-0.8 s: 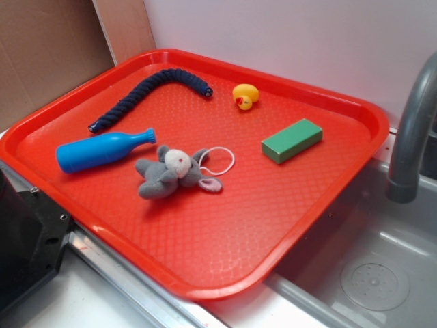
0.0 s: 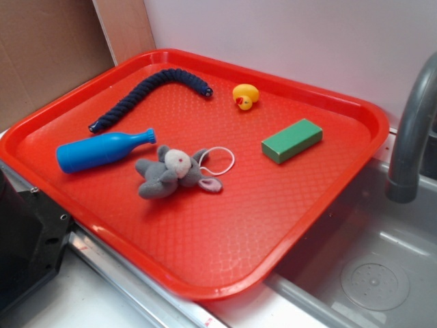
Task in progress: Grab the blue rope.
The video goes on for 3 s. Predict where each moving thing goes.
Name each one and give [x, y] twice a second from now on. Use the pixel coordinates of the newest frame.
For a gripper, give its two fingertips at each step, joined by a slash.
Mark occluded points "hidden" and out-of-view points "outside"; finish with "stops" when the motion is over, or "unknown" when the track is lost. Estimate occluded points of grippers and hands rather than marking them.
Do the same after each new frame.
dark blue rope: [148, 85] [148, 85] [148, 85] [148, 85] [148, 89] [152, 94] [157, 99]
robot's right gripper: outside outside [135, 42]/[168, 55] [138, 72]/[169, 87] [139, 88]/[166, 102] [142, 91]/[157, 98] [129, 43]/[141, 45]

